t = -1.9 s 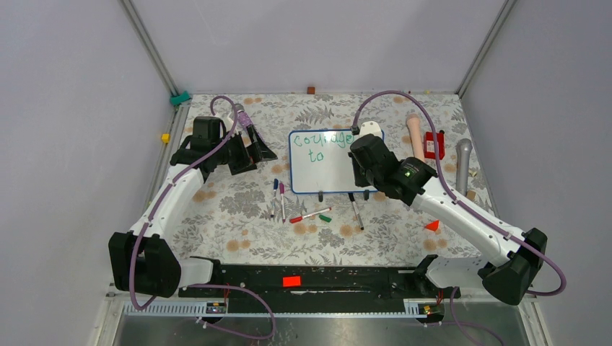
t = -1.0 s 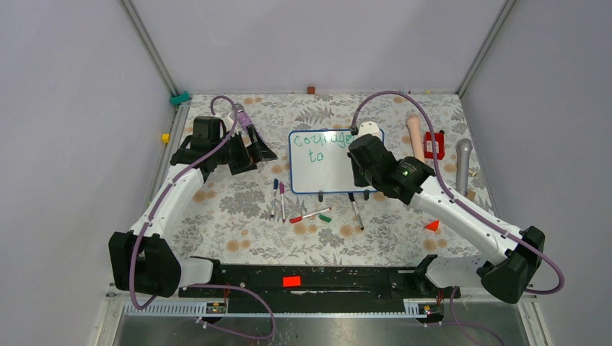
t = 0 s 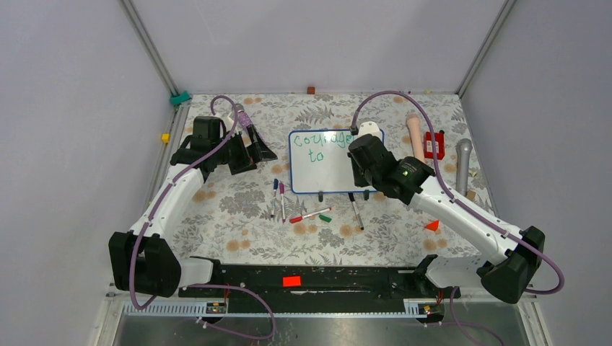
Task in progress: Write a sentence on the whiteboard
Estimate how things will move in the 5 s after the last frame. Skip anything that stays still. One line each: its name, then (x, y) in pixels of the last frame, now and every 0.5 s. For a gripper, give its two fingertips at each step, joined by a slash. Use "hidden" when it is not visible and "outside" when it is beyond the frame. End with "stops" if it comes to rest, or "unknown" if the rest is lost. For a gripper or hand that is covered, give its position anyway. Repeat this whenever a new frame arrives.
robot's left gripper: (256, 166)/(276, 156) (256, 166)/(276, 156) (257, 166)/(276, 157) (257, 166)/(276, 157) (257, 166)/(276, 156) (257, 166)/(276, 156) (257, 166)/(277, 157) (258, 165)/(277, 156) (259, 168)/(278, 160) (264, 174)/(283, 165) (263, 183)/(282, 178)

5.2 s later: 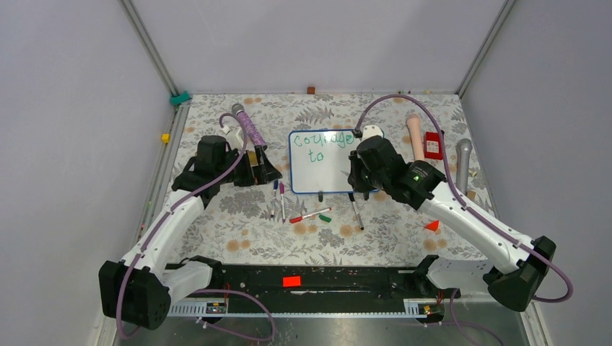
robot's left gripper: (260, 177)/(281, 175) (267, 180)/(286, 180) (273, 169)/(290, 170) (278, 160)/(294, 161) (283, 160)/(297, 160) (282, 155)/(291, 154) (283, 148)/(293, 148) (291, 146)/(294, 151) (295, 148)/(297, 153) (298, 152)/(299, 152) (299, 152)/(299, 152)
robot's right gripper: (350, 179)/(352, 179) (350, 177)/(352, 176) (357, 174)/(360, 173) (354, 173)/(357, 172) (351, 171)/(354, 170) (350, 166)/(352, 165) (346, 162)/(348, 161) (342, 163)/(345, 162) (341, 164)/(344, 162) (340, 162)/(343, 161) (332, 165)/(334, 164)

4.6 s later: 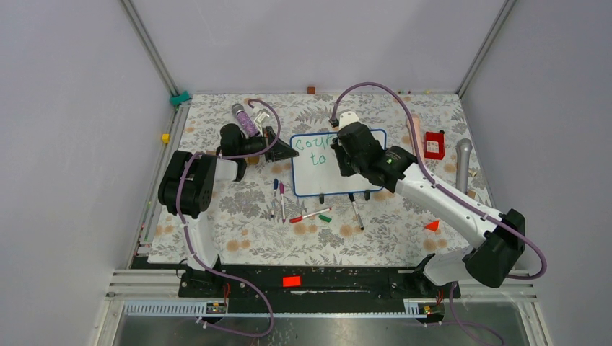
green marker: hidden hidden (334, 179) (330, 178) (327, 176) (325, 176) (322, 176) (322, 176) (322, 175) (321, 175) (327, 176)
robot's right gripper: (340, 162)/(343, 161) (331, 169)/(333, 168) (338, 184)/(340, 183) (333, 179)/(335, 178) (331, 179)/(333, 177) (332, 178)/(334, 176) (329, 178)/(332, 177) (331, 181)/(334, 179) (334, 178)/(336, 176) stops

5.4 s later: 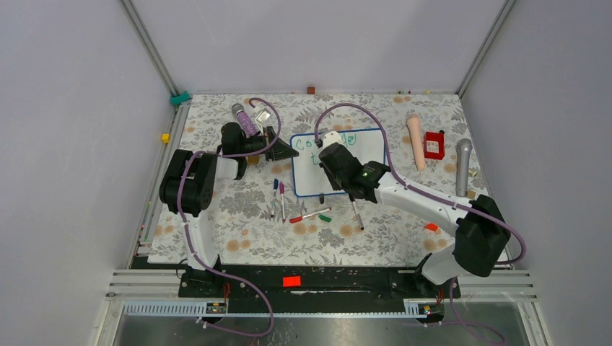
green marker: (331, 175) (331, 175) (331, 175) (331, 175) (333, 175) (337, 174) (348, 173) (354, 178) (354, 179) (351, 178) (349, 176)
robot's right gripper: (336, 176)/(338, 174) (335, 177)/(337, 176) (337, 179)/(339, 177) (338, 180)/(340, 179) (340, 176)/(343, 175) (341, 175)/(343, 174) (349, 168)/(352, 167) (355, 182)/(357, 181) (349, 187)/(352, 186) (345, 182)/(347, 181) (348, 178)/(351, 177)

